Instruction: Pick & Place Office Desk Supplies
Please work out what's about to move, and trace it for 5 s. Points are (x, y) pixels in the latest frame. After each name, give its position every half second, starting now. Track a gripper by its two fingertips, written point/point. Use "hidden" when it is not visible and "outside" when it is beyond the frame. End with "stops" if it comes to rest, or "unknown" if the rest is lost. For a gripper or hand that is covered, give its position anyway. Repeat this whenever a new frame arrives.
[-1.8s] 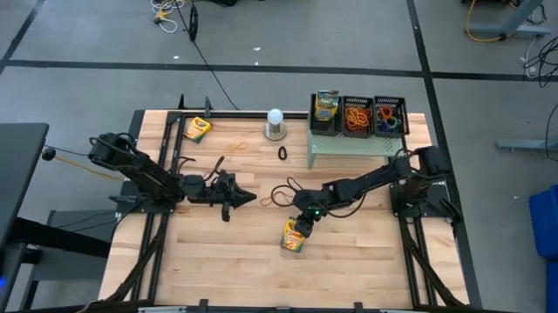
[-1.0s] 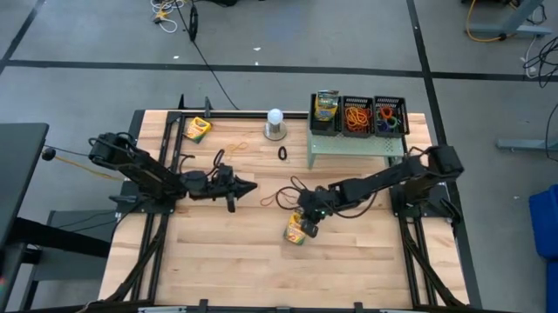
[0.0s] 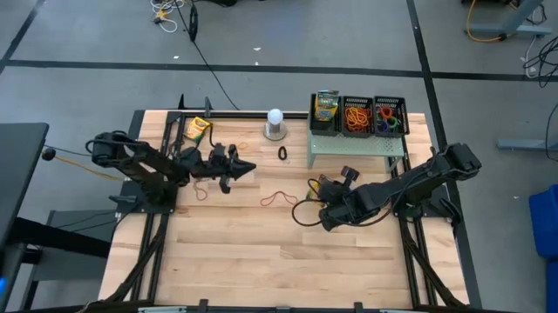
yellow crayon box: (321, 190) (320, 186) (318, 187) (317, 190) (317, 192) (318, 193) (318, 194) (318, 194) (318, 194) (318, 194) (314, 178)
robot's right gripper: (326, 186)/(326, 186) (323, 183)/(323, 183) (320, 185)/(320, 185) (318, 191)/(318, 190) (317, 197)/(318, 191) (313, 201)/(317, 190) (313, 195)/(319, 184) (320, 188)/(321, 186) (322, 197)/(326, 184) (320, 199)/(323, 190) (320, 189)/(321, 184)

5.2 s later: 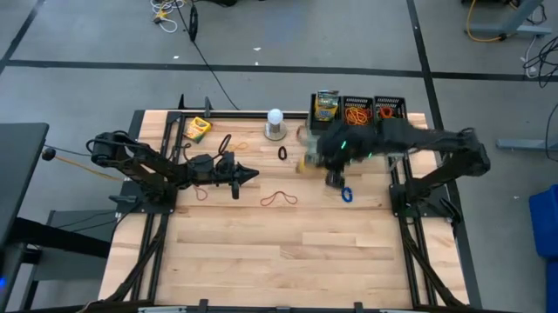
yellow crayon box: (310, 165) (325, 110) (324, 109) (324, 110) (324, 111) (325, 114) (325, 115) (325, 116) (325, 116) stops
robot's right gripper: (317, 168)/(318, 163) (329, 116)/(331, 111) (329, 115)/(329, 110) (328, 116)/(328, 111) (328, 115)/(329, 109) (329, 114)/(331, 104) (327, 113)/(329, 106) stops

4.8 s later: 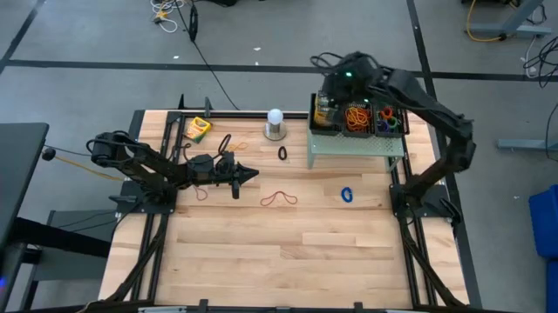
red rubber band: (279, 198) (279, 198) (279, 198) (279, 198) (280, 198) (283, 197) (299, 190) hidden (359, 122) stops
robot's left gripper: (259, 172)/(259, 173) (252, 183)/(252, 183) (246, 187)/(246, 187) (246, 187)/(246, 187) (246, 185)/(246, 185) (246, 182)/(246, 182) (246, 181)/(246, 182) (245, 179)/(245, 180) (245, 177)/(245, 178) (250, 173)/(250, 174) (264, 171)/(264, 171)
robot's right gripper: (325, 97)/(328, 87) (305, 167)/(305, 167) (285, 203)/(286, 200) (281, 192)/(285, 187) (281, 194)/(283, 191) (288, 197)/(288, 197) (314, 173)/(314, 173) (374, 104)/(374, 104) (364, 109)/(365, 109) (359, 101)/(368, 99) (333, 150)/(334, 149)

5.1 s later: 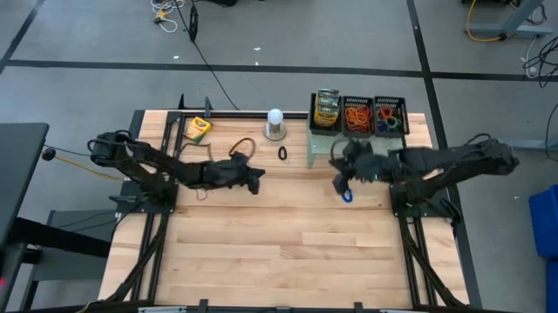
black hair tie: (282, 153) (282, 153) hidden hidden (282, 159) (282, 159) (282, 161) (282, 172) (286, 184) (295, 205) (296, 210)
robot's left gripper: (265, 171)/(265, 172) (275, 157)/(279, 159) (278, 155)/(285, 158) (281, 161)/(281, 161) (275, 180)/(276, 180) (273, 149)/(278, 151) (274, 155)/(281, 160) (272, 158)/(272, 159) (282, 183)/(282, 183) (291, 197)/(291, 197) (291, 198)/(291, 198)
robot's right gripper: (330, 160)/(330, 159) (330, 171)/(330, 171) (330, 171)/(330, 170) (330, 172)/(330, 172) (320, 192)/(321, 191) (316, 194)/(317, 194) (316, 194)/(316, 194) (316, 194)/(316, 194) (321, 206)/(321, 206) (305, 195)/(309, 195) (303, 207)/(309, 207)

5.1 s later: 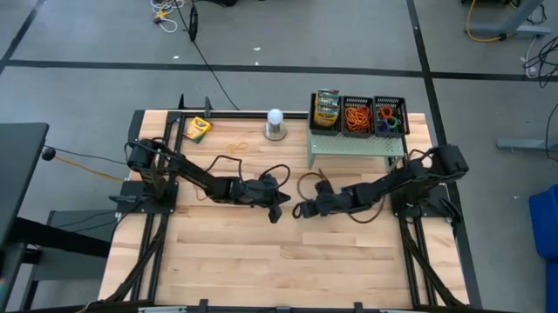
black hair tie: (296, 210) (297, 210) (297, 210) hidden hidden hidden hidden (390, 116) stops
robot's left gripper: (290, 198)/(291, 198) (282, 197)/(282, 197) (272, 184)/(272, 184) (266, 183)/(266, 183) (267, 182)/(267, 182) (267, 180)/(267, 180) (253, 174)/(253, 174) (229, 170)/(230, 170) (203, 182)/(208, 184) (203, 181)/(212, 184) (210, 174)/(217, 177)
robot's right gripper: (302, 208)/(308, 207) (298, 209)/(303, 206) (305, 204)/(305, 203) (361, 148)/(361, 148) (394, 102)/(394, 102) (389, 109)/(398, 106) (384, 116)/(386, 115) (345, 153)/(345, 153) (336, 160)/(337, 159) stops

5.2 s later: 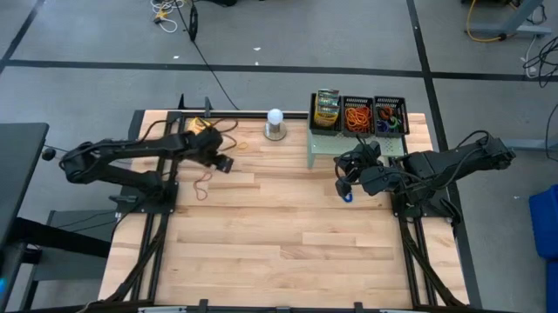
yellow-orange rubber band: (235, 150) (235, 150) (235, 150) hidden (268, 162) (274, 164) (276, 164) (276, 164) (276, 163) (302, 143) (361, 110)
robot's left gripper: (220, 162)/(227, 165) (230, 145)/(238, 150) (231, 151)/(233, 153) (240, 148)/(240, 148) (264, 159)/(264, 159) (273, 165)/(273, 165) (274, 166)/(274, 166) (274, 169)/(274, 169) (274, 172)/(274, 172) (267, 157)/(268, 163) (264, 157)/(265, 161)
robot's right gripper: (334, 160)/(335, 159) (334, 159)/(334, 159) (334, 159)/(334, 158) (331, 161)/(331, 160) (308, 177)/(310, 174) (276, 177)/(284, 164) (272, 172)/(279, 161) (276, 158)/(281, 152) (277, 153)/(277, 153) (299, 139)/(299, 138) (367, 97)/(367, 97)

